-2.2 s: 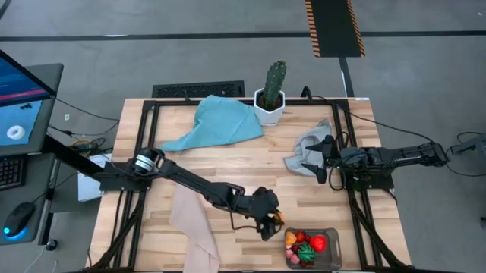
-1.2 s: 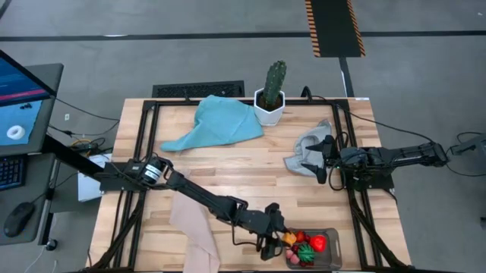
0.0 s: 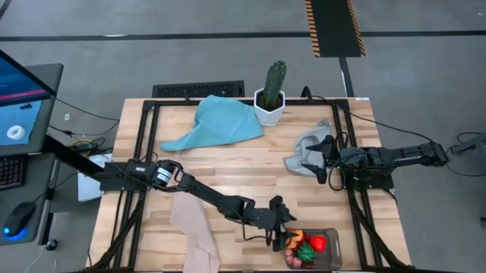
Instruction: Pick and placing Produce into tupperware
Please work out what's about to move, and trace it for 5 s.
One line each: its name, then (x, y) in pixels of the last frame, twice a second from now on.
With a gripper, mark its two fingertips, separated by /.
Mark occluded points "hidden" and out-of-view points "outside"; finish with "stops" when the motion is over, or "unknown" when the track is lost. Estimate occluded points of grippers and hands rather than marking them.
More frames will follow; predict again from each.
robot's left gripper: (297, 220)/(299, 234) (291, 198)/(292, 205) (274, 182)/(274, 184) (236, 143)/(237, 143) (207, 139)/(209, 139) (182, 143)/(184, 143) (175, 157)/(177, 157) (175, 156)/(180, 156) (177, 154)/(185, 154) (177, 153)/(187, 152) (177, 151)/(187, 149)

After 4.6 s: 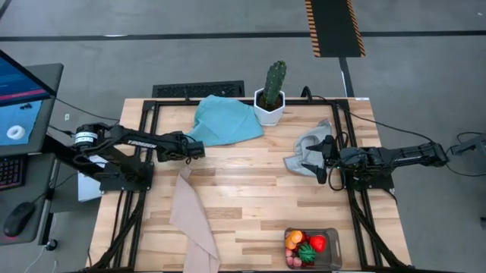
robot's left gripper: (178, 152)/(188, 151) (177, 150)/(187, 148) (180, 150)/(187, 149) (187, 152)/(189, 152) (200, 153)/(202, 154) (224, 162)/(226, 163) (254, 185)/(256, 186) (280, 206)/(281, 209) (290, 227)/(289, 230) (292, 237)/(291, 241) (295, 229)/(293, 241)

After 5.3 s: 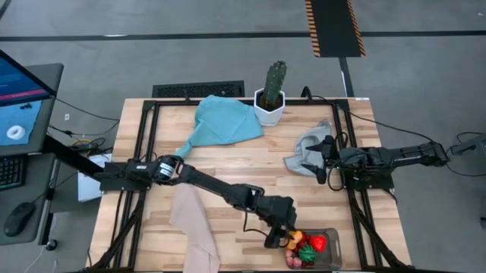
robot's left gripper: (296, 230)/(294, 238) (301, 208)/(301, 209) (304, 221)/(304, 221) (261, 175)/(261, 175) (215, 161)/(215, 161) (200, 161)/(200, 161) (197, 162)/(197, 162) (193, 157)/(193, 157) (188, 149)/(188, 149) stops
robot's right gripper: (301, 164)/(306, 148) (301, 164)/(306, 148) (301, 164)/(306, 148) (301, 164)/(306, 148) (301, 164)/(306, 148) (300, 163)/(305, 145) (313, 179)/(305, 160) (322, 176)/(315, 155) (332, 172)/(324, 150) (320, 181)/(312, 160) (308, 180)/(303, 160)

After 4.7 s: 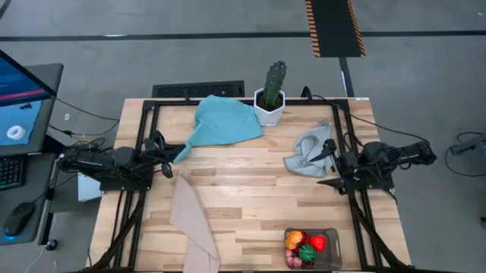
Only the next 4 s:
robot's right gripper: (317, 182)/(309, 161) (306, 172)/(303, 152) (301, 162)/(302, 143) stops

